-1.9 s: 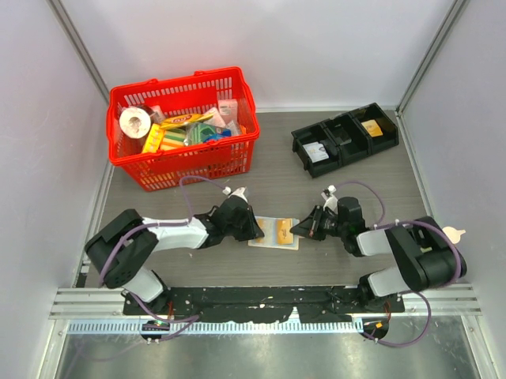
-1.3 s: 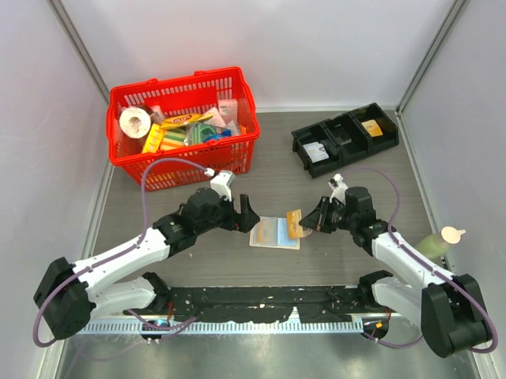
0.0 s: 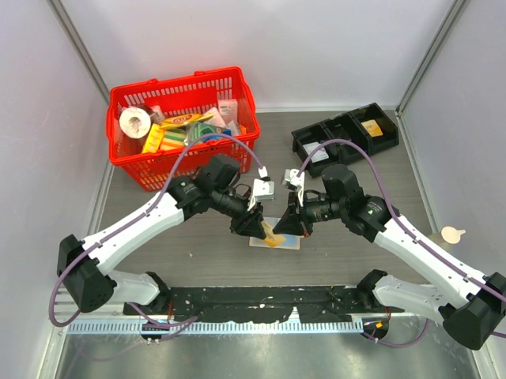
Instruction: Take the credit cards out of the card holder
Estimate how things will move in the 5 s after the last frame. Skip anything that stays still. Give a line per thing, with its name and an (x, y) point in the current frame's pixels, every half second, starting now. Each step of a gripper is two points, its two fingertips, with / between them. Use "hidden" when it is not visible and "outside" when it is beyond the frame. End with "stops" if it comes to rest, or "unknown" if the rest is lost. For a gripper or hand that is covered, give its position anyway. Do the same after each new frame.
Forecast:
gold credit card: (271, 235) (264, 224) (258, 203) (260, 185) (266, 181) (277, 173) (313, 150) (367, 124) (378, 122) (374, 124) (372, 128)
robot's left gripper: (267, 232)/(266, 238) (268, 232)/(268, 232) (254, 201)/(254, 201) (259, 180)/(259, 180) (265, 179)/(265, 179) (256, 184)/(262, 182) (215, 173)/(241, 176) (198, 198)/(224, 201) (177, 193)/(206, 198) stops
robot's right gripper: (274, 229)/(274, 229) (272, 232)/(274, 223) (273, 211)/(287, 196) (272, 192)/(278, 187) (272, 185)/(274, 182) (273, 184)/(273, 184) (313, 149)/(313, 149) (370, 132)/(370, 132) (385, 122)/(385, 122) (370, 125)/(371, 125) (373, 124)/(385, 132)

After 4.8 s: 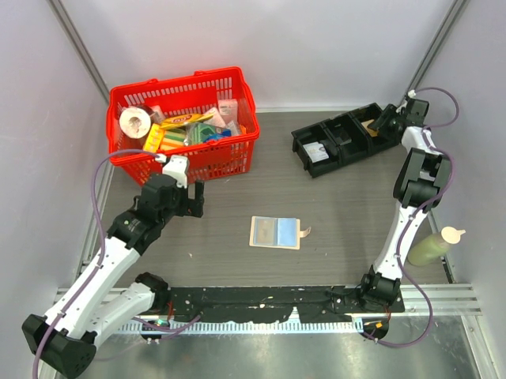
beige card holder with blue sleeves: (275, 232) (275, 232) (275, 232) (275, 232) (275, 232) (275, 232) (277, 234) (282, 234) stops
gold credit card: (265, 231) (265, 231) (265, 231) hidden hidden hidden (270, 235) (273, 234) stops
robot's left gripper: (174, 194)/(203, 199) (180, 193)/(207, 199) (183, 192)/(211, 199) (184, 192)/(211, 199) (184, 193)/(211, 199) (186, 193)/(213, 200) (213, 203)/(236, 208) (249, 216)/(262, 217) (265, 232)/(271, 232) (265, 233)/(270, 233) (259, 235)/(262, 235)
robot's right gripper: (369, 127)/(378, 133) (358, 117)/(374, 124) (290, 202)/(308, 199) (263, 237)/(279, 228) (255, 240)/(271, 230) (259, 240)/(271, 233) (269, 237)/(272, 236) (282, 233)/(285, 233) (296, 229)/(300, 228) (290, 224)/(307, 221) (276, 219)/(284, 218)

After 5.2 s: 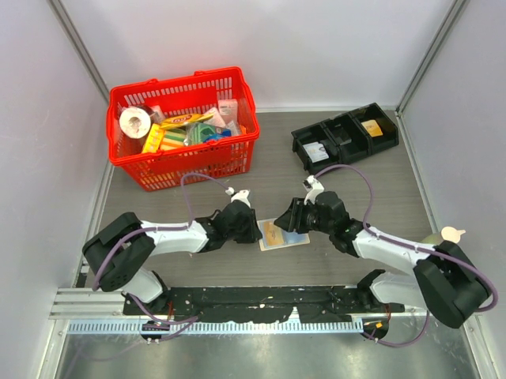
gold credit card: (274, 234) (274, 233) (273, 233) (271, 233) (272, 233) (275, 235) (276, 236) (279, 235) (282, 233) (286, 229) (294, 219)
robot's left gripper: (258, 235)/(261, 235) (265, 228)/(267, 228) (265, 233)/(265, 233) (263, 233)/(263, 233) (262, 233)/(262, 233) (262, 233)/(262, 233) (268, 236)/(268, 236) (267, 236)/(267, 236) (267, 236)/(267, 236) (266, 236)/(266, 236) (256, 226)/(266, 228)
robot's right gripper: (276, 222)/(283, 221) (277, 231)/(284, 231) (275, 233)/(281, 233) (275, 234)/(277, 234) (277, 234)/(277, 234) (284, 235)/(284, 235) (281, 236)/(282, 236) (280, 233)/(281, 233) (284, 232)/(284, 232) (294, 228)/(294, 228) (307, 222)/(307, 222)

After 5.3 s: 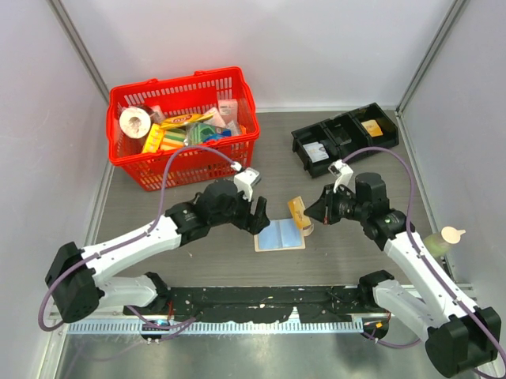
gold credit card: (299, 213) (287, 226) (281, 240) (273, 231) (262, 210) (260, 222) (260, 226) (260, 226) (260, 226) (262, 227) (258, 227)
robot's left gripper: (252, 211)/(270, 222) (273, 209)/(278, 224) (276, 231)/(276, 237) (277, 236)/(277, 236) (257, 211)/(257, 211) (262, 193)/(262, 193) (248, 209)/(263, 211) (250, 218)/(270, 225) (251, 223)/(271, 231) (255, 225)/(269, 231) (248, 226)/(262, 231)
robot's right gripper: (306, 212)/(306, 212) (288, 230)/(288, 230) (286, 236)/(286, 236) (284, 240)/(287, 230) (291, 213)/(305, 201) (288, 208)/(293, 204) (288, 212)/(301, 212) (293, 216)/(308, 216) stops

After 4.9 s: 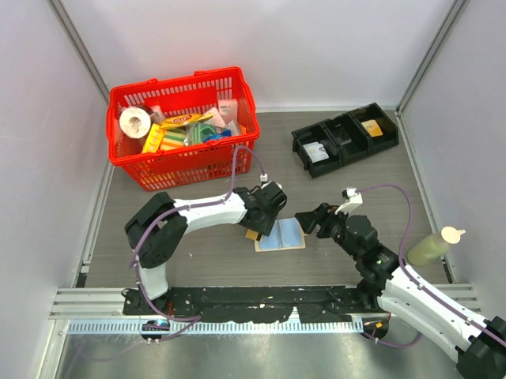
gold credit card: (258, 228) (257, 223) (262, 215) (269, 205) (271, 204) (273, 203) (274, 205) hidden (259, 209) (260, 213) (261, 217)
robot's left gripper: (251, 226)/(264, 231) (248, 223)/(262, 224) (265, 214)/(274, 211) (266, 208)/(273, 202) (268, 209)/(274, 202) (269, 209)/(275, 203) (253, 202)/(269, 191) (253, 211)/(266, 205) (260, 210)/(265, 208) (256, 206)/(256, 206) (260, 213)/(260, 213)
robot's right gripper: (297, 214)/(311, 214) (291, 220)/(304, 217) (284, 226)/(294, 219) (279, 230)/(288, 220) (269, 225)/(280, 216) (274, 213)/(275, 213) (276, 214)/(276, 214) (269, 218)/(269, 218) (267, 217)/(267, 217) (257, 227)/(273, 212) (277, 211)/(293, 196)

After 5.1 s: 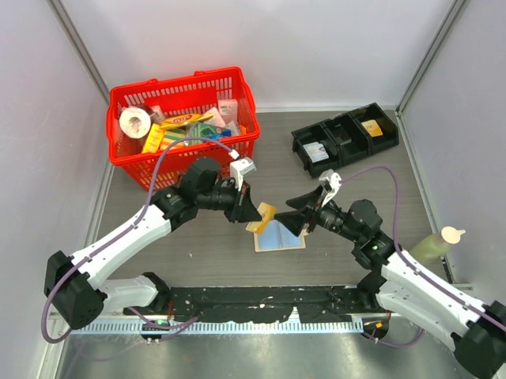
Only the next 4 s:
gold credit card: (262, 218) (267, 217) (275, 206) (327, 150) (385, 106) (374, 124) (372, 127) stops
robot's left gripper: (261, 217)/(261, 217) (267, 217)/(267, 217) (252, 205)/(262, 213) (173, 199)/(202, 200) (148, 202)/(178, 198) (141, 202)/(171, 195) (142, 201)/(171, 195) (127, 205)/(156, 196) (117, 207)/(144, 196)
robot's right gripper: (275, 215)/(285, 202) (270, 226)/(271, 217) (278, 211)/(278, 211) (338, 151)/(338, 151) (385, 108)/(385, 108) (372, 127)/(372, 128) (371, 130)/(379, 137) (400, 108)/(418, 122) (398, 144)/(423, 156)

